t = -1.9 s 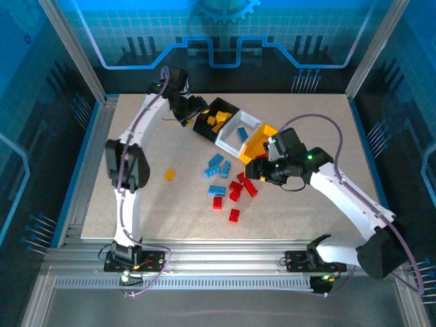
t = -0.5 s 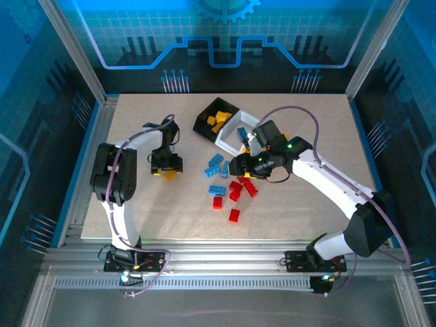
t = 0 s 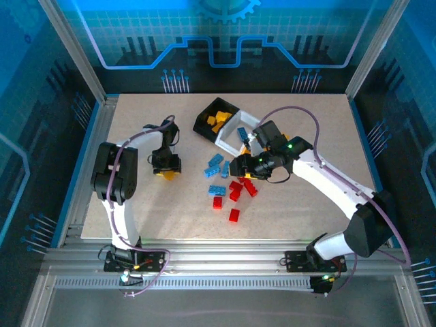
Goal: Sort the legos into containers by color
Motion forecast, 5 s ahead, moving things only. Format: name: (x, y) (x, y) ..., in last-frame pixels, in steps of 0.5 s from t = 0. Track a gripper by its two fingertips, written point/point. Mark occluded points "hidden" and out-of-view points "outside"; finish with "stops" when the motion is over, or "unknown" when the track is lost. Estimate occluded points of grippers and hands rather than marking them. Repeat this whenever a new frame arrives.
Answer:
yellow lego brick: (169, 175) (170, 176) (187, 162) (205, 130) stops
long red lego brick: (250, 188) (250, 188) (250, 188) (250, 188) (250, 188) (250, 188) (250, 188) (251, 188) (255, 175) (263, 152) (265, 147)
robot's left gripper: (163, 174)/(176, 174) (167, 176)/(176, 174) (180, 168)/(188, 164) (200, 122)/(205, 116) (200, 119)/(208, 111) (192, 154)/(204, 147) (189, 174)/(201, 168) (185, 179)/(198, 173) (187, 182)/(201, 176) (208, 192)/(222, 191) (213, 203)/(226, 205)
robot's right gripper: (231, 173)/(245, 176) (232, 175)/(245, 177) (232, 175)/(246, 177) (243, 172)/(256, 175) (251, 174)/(264, 178) (249, 178)/(263, 179) (248, 191)/(261, 187) (248, 189)/(257, 186) (250, 184)/(255, 182) (263, 146)/(267, 147) (262, 148)/(270, 150)

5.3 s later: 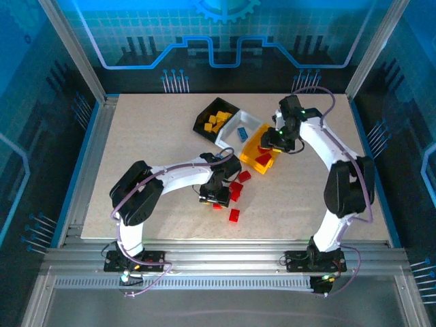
small red lego brick: (217, 202) (221, 195) (225, 187) (243, 159) (255, 147) (256, 152) (256, 153) (256, 153) hidden hidden hidden
small red lego brick: (234, 215) (234, 215) (234, 215) (234, 215) (234, 215) (234, 215) (234, 215) (234, 216) (235, 207) (237, 196) (241, 182)
robot's left gripper: (210, 203)/(222, 206) (213, 202)/(223, 205) (216, 202)/(223, 204) (244, 144)/(251, 143) (249, 149)/(258, 147) (243, 148)/(256, 146) (192, 181)/(210, 180) (177, 197)/(196, 195) (173, 203)/(192, 201) (176, 203)/(194, 200) (181, 201)/(200, 198)
robot's right gripper: (263, 147)/(273, 149) (262, 168)/(273, 170) (261, 169)/(272, 172) (268, 167)/(278, 170) (275, 172)/(286, 175) (272, 182)/(283, 186) (236, 210)/(254, 209) (228, 211)/(246, 211) (228, 214)/(242, 214) (234, 214)/(241, 214) (240, 169)/(247, 171)

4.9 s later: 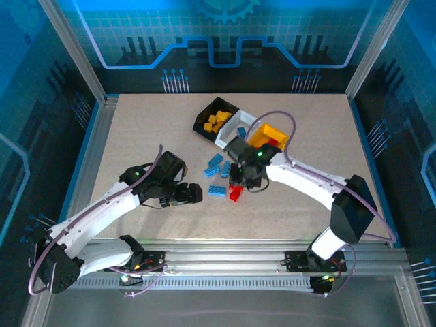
small red lego brick: (238, 187) (252, 159) hidden hidden (256, 146) stops
small red lego brick: (235, 196) (235, 196) (235, 196) (235, 196) (235, 196) (236, 196) (240, 196) (247, 190) (253, 172) (260, 154) (262, 148)
robot's left gripper: (180, 201)/(199, 198) (186, 197)/(206, 194) (187, 197)/(207, 194) (181, 204)/(201, 200) (171, 211)/(191, 206) (168, 214)/(188, 209) (171, 213)/(192, 207) (177, 209)/(197, 203) (186, 203)/(207, 196) stops
robot's right gripper: (235, 182)/(242, 183) (256, 147)/(262, 149) (252, 143)/(263, 146) (229, 186)/(245, 185) (228, 196)/(244, 197) (227, 195)/(241, 196) (236, 199)/(246, 199) (244, 191)/(251, 192) (262, 149)/(269, 151) (259, 145)/(266, 147) (256, 144)/(269, 148)

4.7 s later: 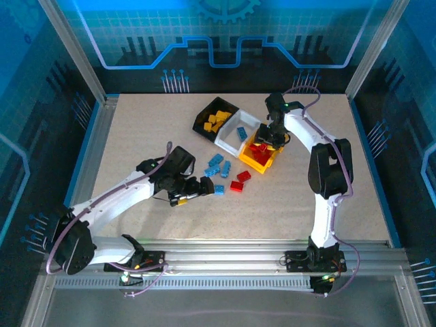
blue lego brick: (215, 189) (215, 189) (215, 189) (215, 189) (215, 189) (215, 189) (216, 189) (217, 180) (239, 156) (246, 137) (245, 132)
robot's left gripper: (187, 200)/(210, 193) (189, 203)/(212, 197) (202, 197)/(222, 196) (206, 191)/(226, 193) (207, 194)/(224, 196) (207, 192)/(225, 196) (208, 192)/(223, 194) (209, 186)/(224, 188) (240, 158)/(254, 157) (250, 142)/(264, 137) (234, 129)/(247, 120)
robot's right gripper: (258, 144)/(267, 148) (256, 154)/(270, 158) (261, 193)/(276, 197) (259, 192)/(274, 196) (259, 191)/(274, 195) (258, 190)/(273, 194) (256, 189)/(272, 194) (255, 189)/(270, 194) (272, 191)/(287, 198) (278, 201)/(293, 209) (276, 202)/(290, 209)

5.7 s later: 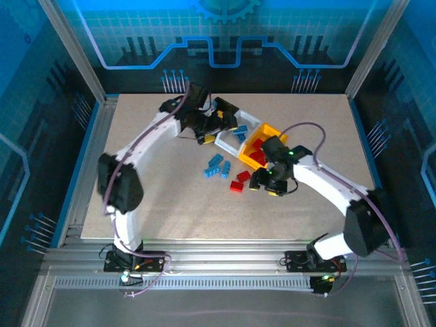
red lego brick: (236, 187) (236, 187) (236, 187) (238, 187) (243, 175) (260, 144) (262, 150) (262, 154) stops
robot's left gripper: (215, 138)/(235, 128) (181, 176)/(202, 168) (170, 188)/(192, 179) (169, 189)/(191, 181) (170, 190)/(192, 181) (180, 183)/(202, 177) (206, 172)/(225, 171) (221, 169)/(235, 171) (222, 166)/(235, 168) (225, 167)/(233, 169) (227, 167)/(231, 168)
robot's right gripper: (254, 188)/(269, 192) (226, 180)/(242, 181) (229, 181)/(245, 183) (231, 184)/(245, 186) (232, 175)/(243, 176) (255, 139)/(265, 143) (258, 141)/(270, 145) (265, 143)/(280, 148) (271, 167)/(286, 173) (266, 169)/(281, 175) (262, 171)/(277, 177)

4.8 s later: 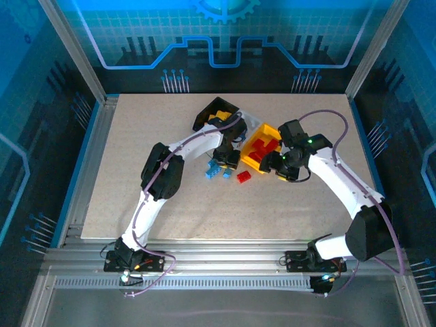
blue lego brick: (228, 170) (223, 163) (233, 135) (232, 136) stops
blue lego brick: (213, 172) (211, 171) (212, 171) (212, 171) (212, 171) (212, 171) (212, 171) (212, 170) (228, 137) (236, 128) (242, 128)
robot's left gripper: (227, 168)/(232, 169) (222, 164)/(226, 165) (227, 129)/(233, 126) (232, 130)/(243, 124) (198, 157)/(218, 153) (198, 172)/(220, 170) (202, 174)/(221, 172) (206, 174)/(220, 172) (225, 135)/(239, 132) (229, 137)/(242, 132) (229, 135)/(244, 129)
robot's right gripper: (263, 170)/(278, 176) (260, 172)/(275, 178) (261, 173)/(276, 179) (261, 177)/(277, 182) (250, 183)/(265, 187) (251, 187)/(267, 191) (253, 186)/(268, 190) (254, 189)/(270, 193) (263, 193)/(278, 198) (265, 195)/(280, 200) (265, 197)/(281, 202)

